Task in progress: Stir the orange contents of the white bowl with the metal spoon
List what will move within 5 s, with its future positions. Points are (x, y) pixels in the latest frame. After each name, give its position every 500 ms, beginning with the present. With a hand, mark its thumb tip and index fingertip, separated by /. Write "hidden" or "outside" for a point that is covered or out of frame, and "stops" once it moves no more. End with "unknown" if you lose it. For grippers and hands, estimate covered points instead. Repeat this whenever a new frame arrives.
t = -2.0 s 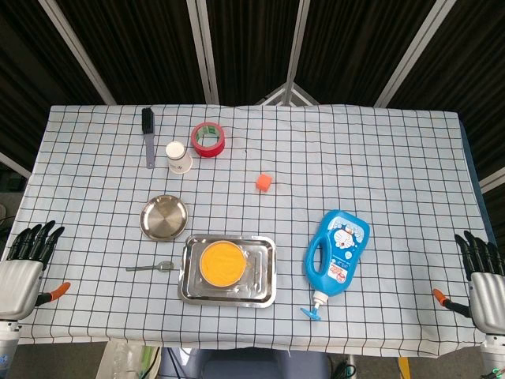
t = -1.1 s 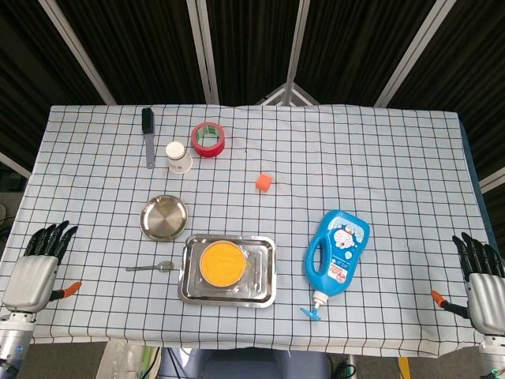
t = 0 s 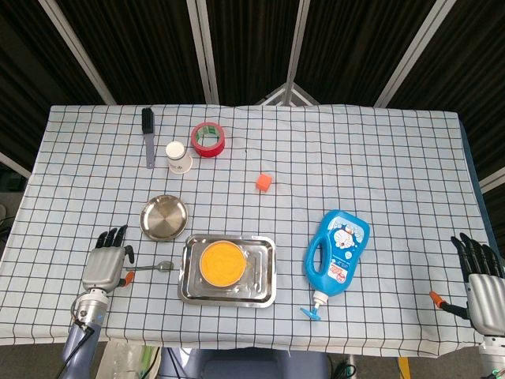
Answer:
metal spoon: (152, 268) (152, 268) (152, 268) (152, 268) (152, 268) (153, 267) (152, 256) (153, 240) (158, 234) (162, 231) (188, 242)
left hand: (132, 272)/(132, 263) (132, 272)/(132, 265) (135, 272)/(135, 265) (137, 271)/(137, 265) (138, 271)/(139, 265) (139, 269)/(139, 264) (137, 258)/(138, 252) (142, 242)/(144, 236) (153, 236)/(155, 229) (156, 233)/(158, 227) (179, 245)/(179, 239)

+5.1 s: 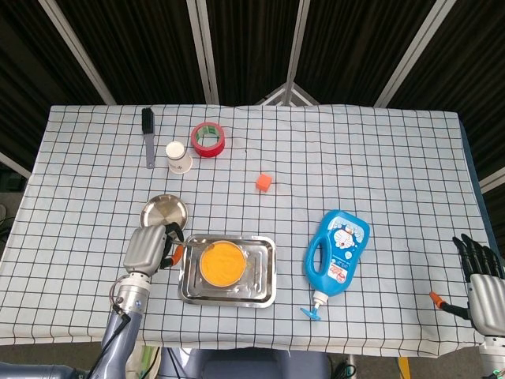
metal spoon: (192, 244) (202, 265) (203, 266) (207, 269) stops
left hand: (182, 246)/(182, 240) (192, 258)/(195, 256) (189, 260)/(192, 254) (179, 268)/(176, 244) (149, 259)/(146, 232) (112, 258)/(118, 232) (134, 258)/(149, 243) (184, 275)/(197, 262) (203, 293)/(211, 292) (197, 290)/(202, 291) (191, 287)/(196, 287)

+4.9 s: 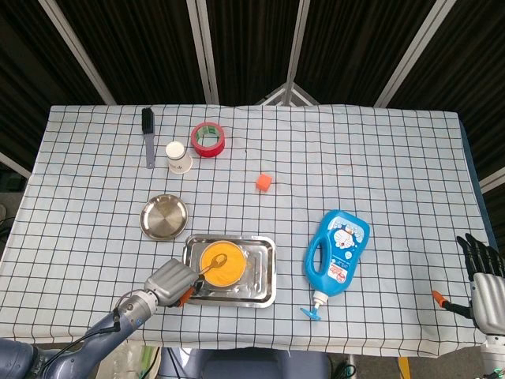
metal spoon: (208, 268) (206, 263) (206, 258) stops
left hand: (193, 288)/(197, 290) (181, 278)/(189, 269) (174, 268)/(179, 267) (169, 267)/(174, 262) (145, 271)/(151, 242) (160, 253)/(162, 240) (183, 256)/(185, 246) (190, 258)/(193, 250) (191, 258)/(194, 252) stops

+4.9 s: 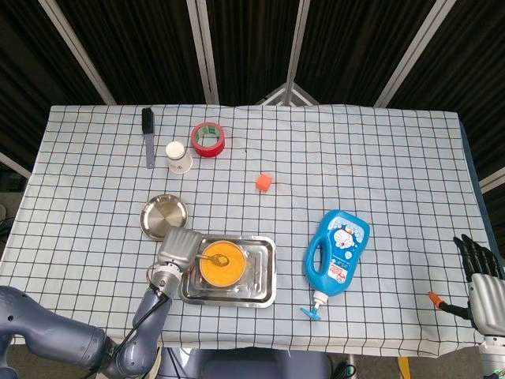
metal spoon: (207, 257) (206, 261) (206, 256) (205, 243) (214, 240) (217, 238) (222, 247) (226, 254) (219, 247) (215, 241) (223, 252)
left hand: (193, 258)/(196, 253) (193, 259)/(196, 254) (194, 253)/(198, 249) (197, 236)/(204, 232) (206, 234)/(214, 230) (210, 230)/(218, 227) (216, 238)/(224, 235) (221, 245)/(229, 242) (211, 241)/(220, 235) (207, 235)/(216, 229) (217, 243)/(225, 238)

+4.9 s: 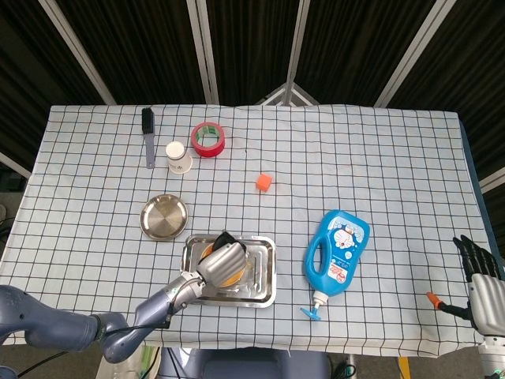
metal spoon: (223, 251) (225, 253) (222, 252) (224, 259) (219, 252) (217, 249) (222, 254) (224, 258) (216, 250) (211, 243) (211, 243)
left hand: (216, 242)/(225, 238) (218, 245)/(226, 241) (215, 244)/(224, 239) (217, 250)/(226, 245) (212, 245)/(220, 240) (209, 242)/(217, 236) (214, 246)/(223, 240) (217, 249)/(226, 244) (208, 241)/(216, 236) (201, 234)/(209, 229) (202, 234)/(210, 229)

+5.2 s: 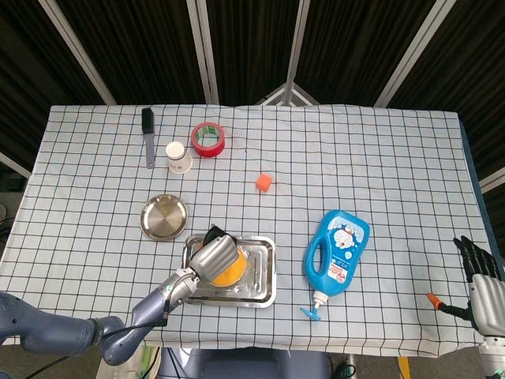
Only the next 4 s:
metal spoon: (215, 247) (219, 253) (211, 252) (216, 249) (220, 252) (220, 255) (204, 237) (158, 211) (146, 219)
left hand: (205, 238)/(214, 233) (211, 245)/(219, 239) (202, 242)/(210, 237) (210, 237)/(217, 236) (219, 239)/(224, 241) (221, 242)/(225, 245) (194, 228)/(201, 223) (148, 209)/(154, 202) (134, 219)/(137, 213)

